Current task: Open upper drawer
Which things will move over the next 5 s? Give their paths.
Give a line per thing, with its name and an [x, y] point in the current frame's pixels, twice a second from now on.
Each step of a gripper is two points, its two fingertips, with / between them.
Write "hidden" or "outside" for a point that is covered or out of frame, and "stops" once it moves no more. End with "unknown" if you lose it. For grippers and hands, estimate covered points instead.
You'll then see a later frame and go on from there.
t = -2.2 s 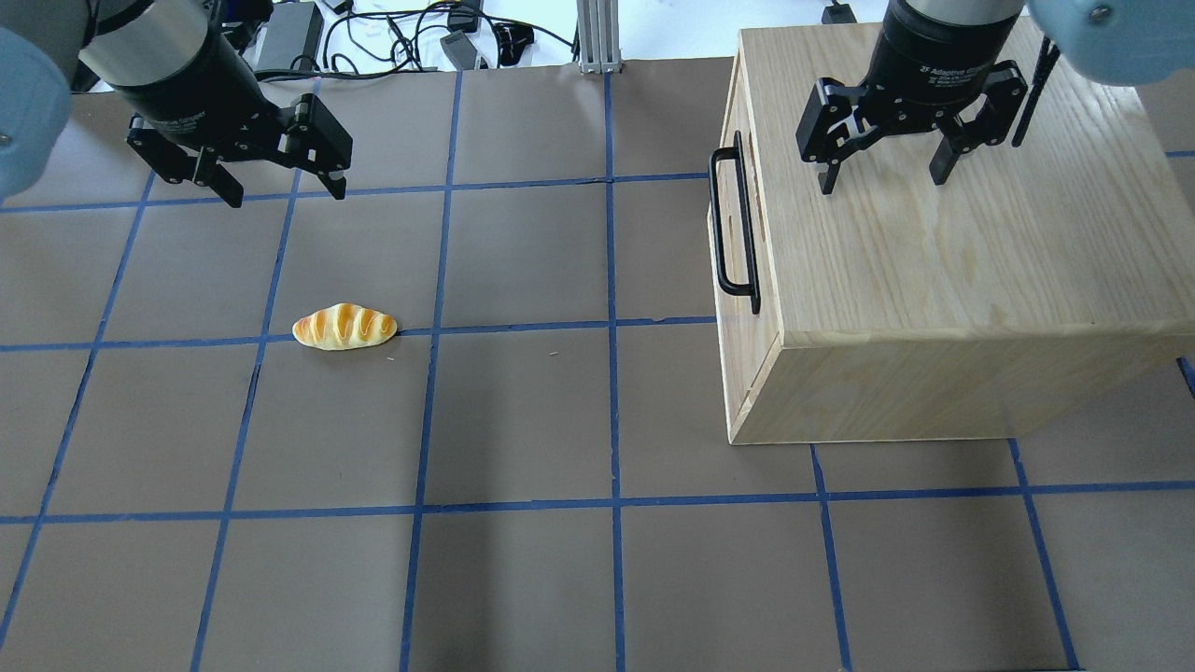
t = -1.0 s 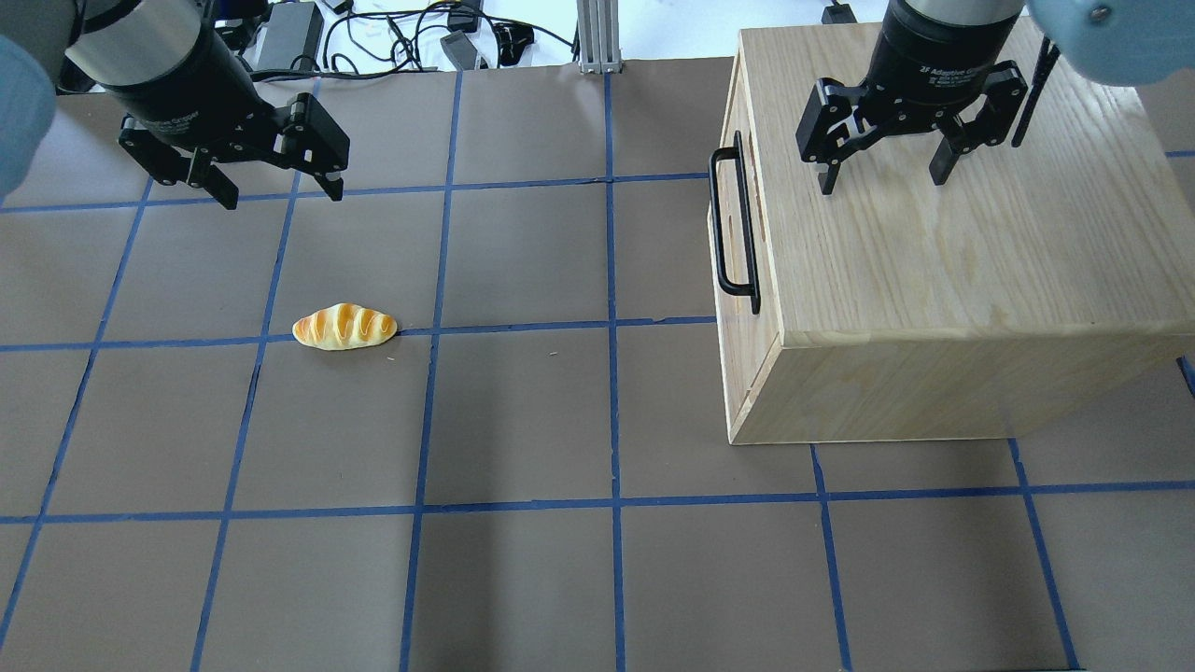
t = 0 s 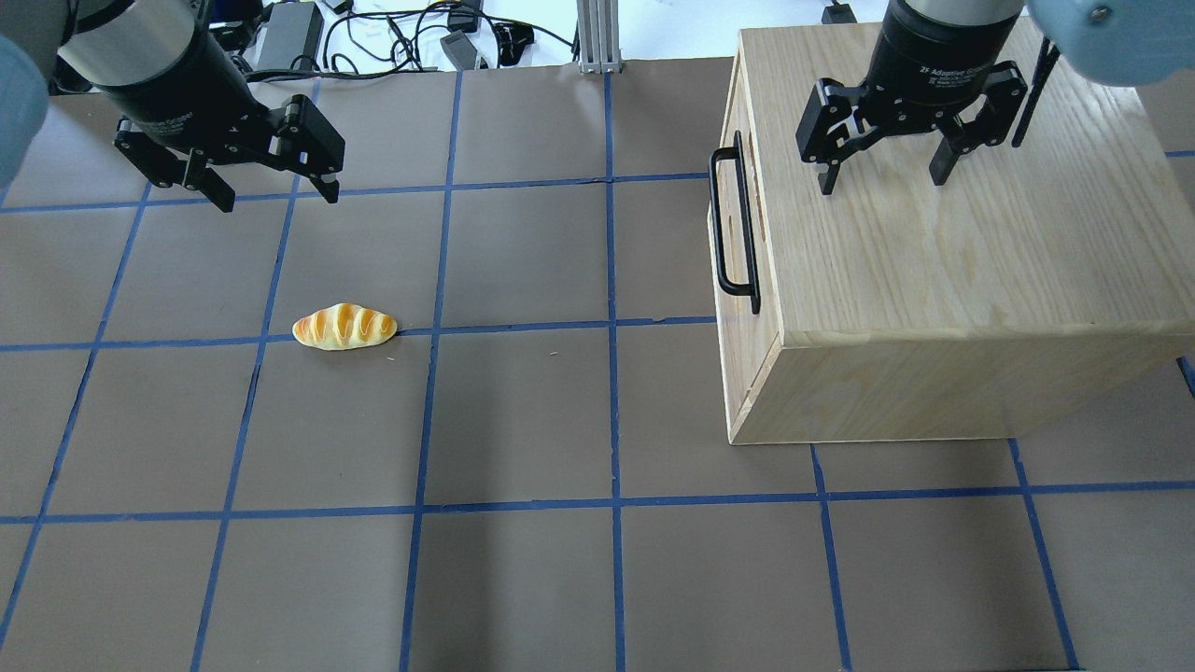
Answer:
robot's left gripper: [236, 203]/[332, 195] [269, 195]/[360, 184] [368, 170]/[451, 149] [458, 160]/[539, 140] [528, 178]/[608, 160] [594, 190]/[674, 176] [622, 205]/[702, 194] [636, 217]/[717, 208] [643, 228]/[722, 219] stops

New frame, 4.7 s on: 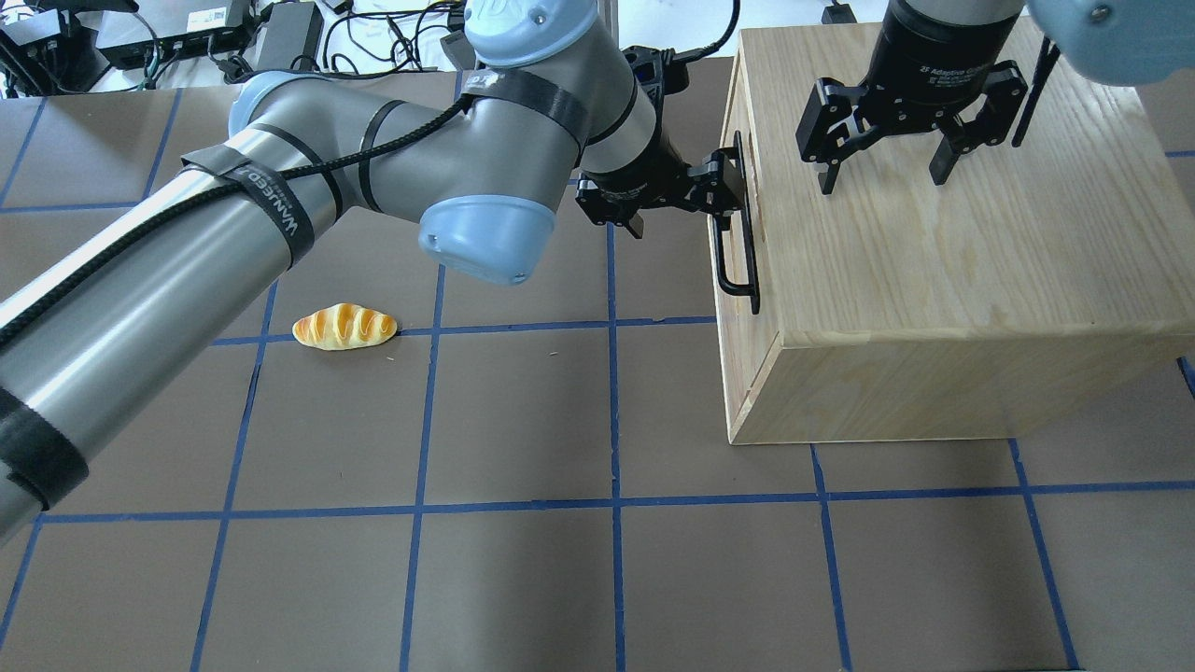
wooden upper drawer with black handle: [751, 228] [751, 228] [748, 228] [743, 228] [741, 228] [737, 228] [731, 228] [725, 228] [719, 228] [712, 228] [703, 228]
robot's left gripper: [644, 231]/[722, 224] [642, 231]/[721, 225] [641, 230]/[719, 225] [628, 228]/[706, 225] [623, 223]/[701, 220] [617, 222]/[695, 219] [604, 218]/[682, 216] [591, 217]/[669, 213] [576, 214]/[654, 211] [561, 209]/[638, 207] [543, 203]/[619, 202]

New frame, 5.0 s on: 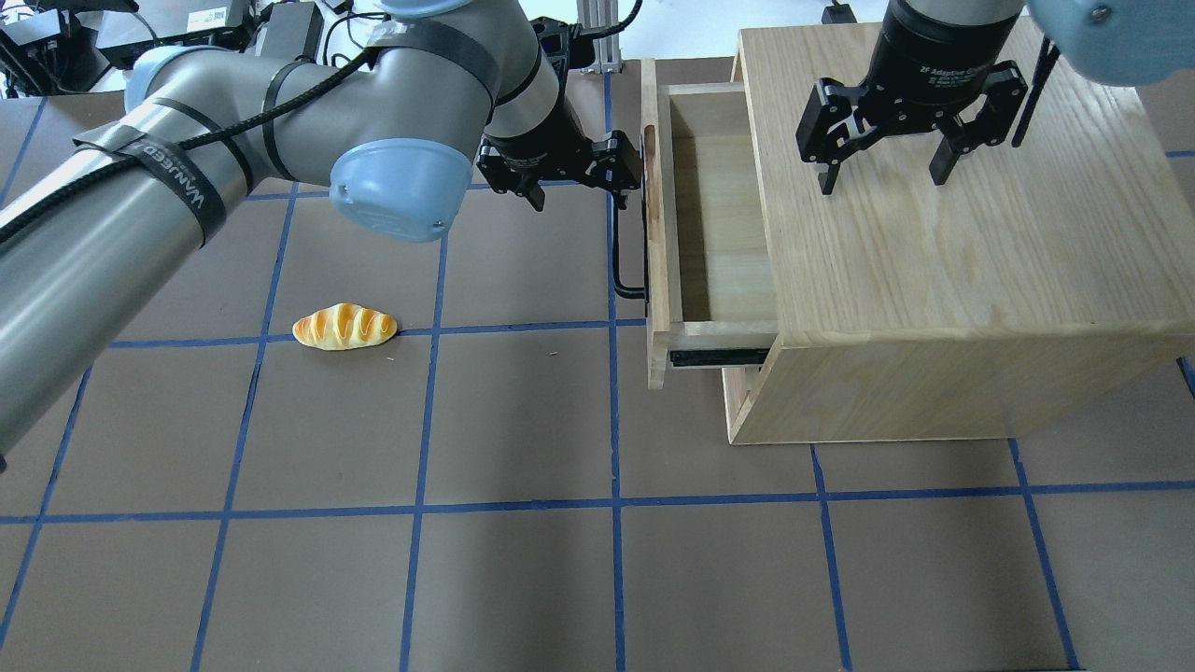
wooden upper drawer with black handle: [704, 228] [694, 228] [685, 228] [678, 228] [673, 228] [663, 228] stops
robot's left gripper: [544, 203]/[621, 202] [526, 202]/[603, 203] [512, 201]/[587, 202] [498, 199]/[574, 204] [491, 197]/[567, 205] [469, 190]/[544, 204] [460, 189]/[534, 204] [436, 177]/[516, 192] [338, 147]/[429, 153] [219, 162]/[320, 161] [213, 194]/[313, 191]

